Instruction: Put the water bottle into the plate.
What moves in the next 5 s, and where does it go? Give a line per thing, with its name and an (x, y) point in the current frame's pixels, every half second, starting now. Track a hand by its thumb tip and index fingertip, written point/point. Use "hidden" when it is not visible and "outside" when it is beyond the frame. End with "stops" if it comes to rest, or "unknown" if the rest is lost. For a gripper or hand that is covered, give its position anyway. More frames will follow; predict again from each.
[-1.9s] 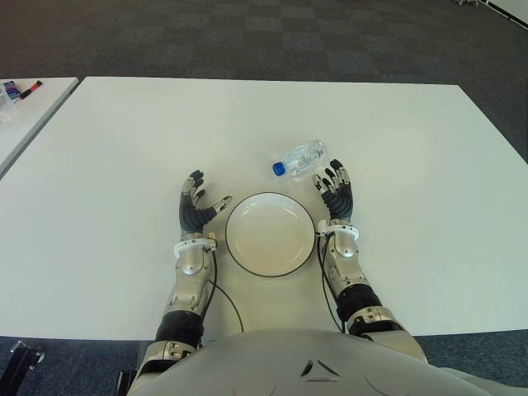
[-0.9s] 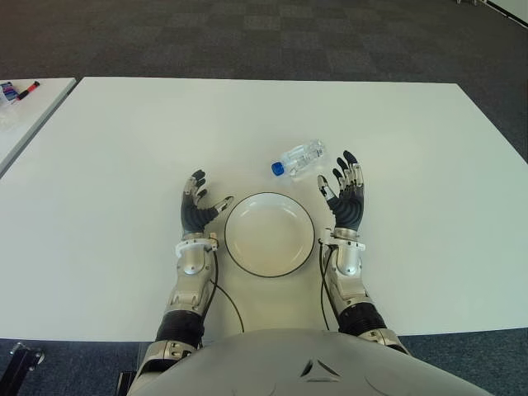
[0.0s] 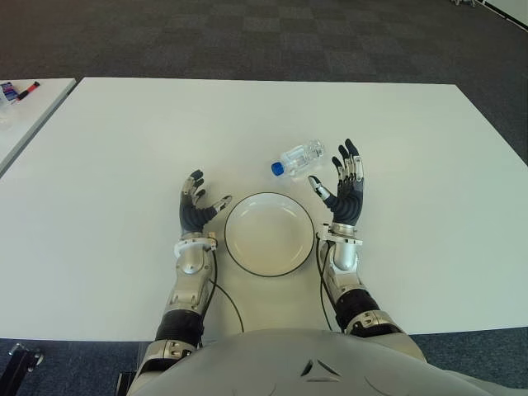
right robot hand: (310, 177)/(347, 139) (309, 177)/(346, 139) (305, 181)/(343, 137) (302, 185)/(340, 134) (302, 185)/(338, 130) (303, 181)/(337, 122) (308, 177)/(333, 114) (311, 176)/(328, 112) (305, 163)/(316, 100) (298, 157)/(300, 100) (298, 157)/(295, 102)

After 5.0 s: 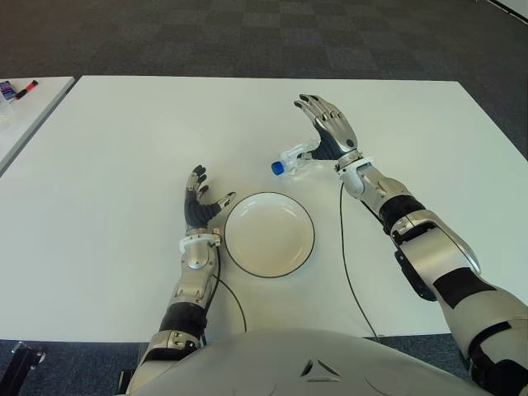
right robot hand: (298, 157)/(295, 102) (299, 158)/(295, 106) (300, 163)/(292, 111) (299, 167)/(287, 117) (301, 167)/(285, 119) (301, 169)/(285, 122) (301, 173)/(284, 127) (301, 175)/(282, 131) (302, 177)/(282, 134) (303, 178)/(283, 135) (305, 178)/(285, 137)

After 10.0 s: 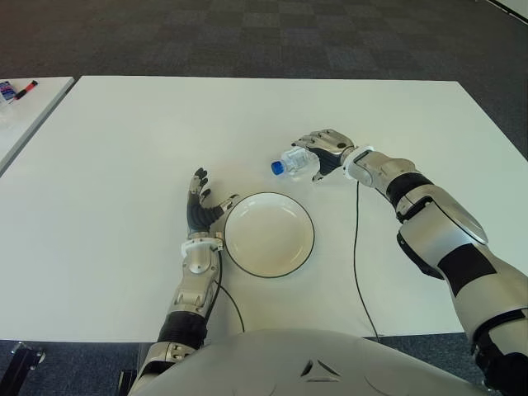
right robot hand: (313, 181)/(292, 144) (312, 181)/(292, 144) (311, 181)/(292, 144) (310, 181)/(292, 144) (311, 180)/(292, 144) (315, 182)/(291, 146) (321, 182)/(296, 147) stops

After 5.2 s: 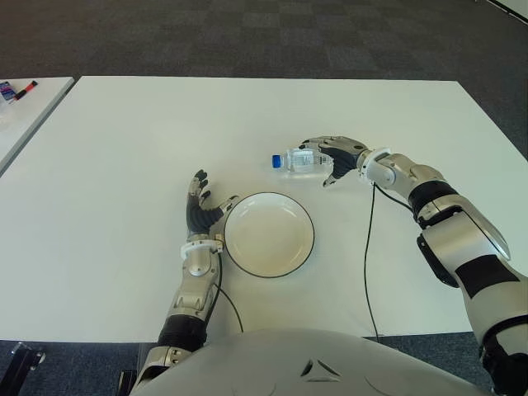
clear water bottle with blue cap: (303, 161) (303, 161) (303, 161) (303, 161) (303, 161) (303, 162) (303, 167) (303, 170) stops
right robot hand: (323, 186)/(300, 147) (321, 181)/(296, 141) (312, 171)/(290, 130) (306, 170)/(286, 128) (300, 172)/(282, 130) (296, 181)/(280, 142) (292, 190)/(275, 151) (287, 193)/(268, 152) (286, 194)/(265, 153) stops

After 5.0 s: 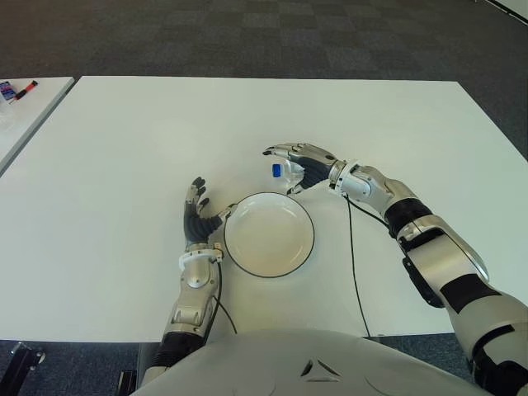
right robot hand: (287, 194)/(263, 153) (288, 187)/(267, 145) (285, 181)/(265, 138) (289, 174)/(272, 130) (293, 173)/(278, 130) (294, 176)/(279, 133) (295, 177)/(280, 134) (296, 177)/(280, 135) (295, 177)/(278, 135) (295, 177)/(280, 134) (301, 172)/(289, 130)

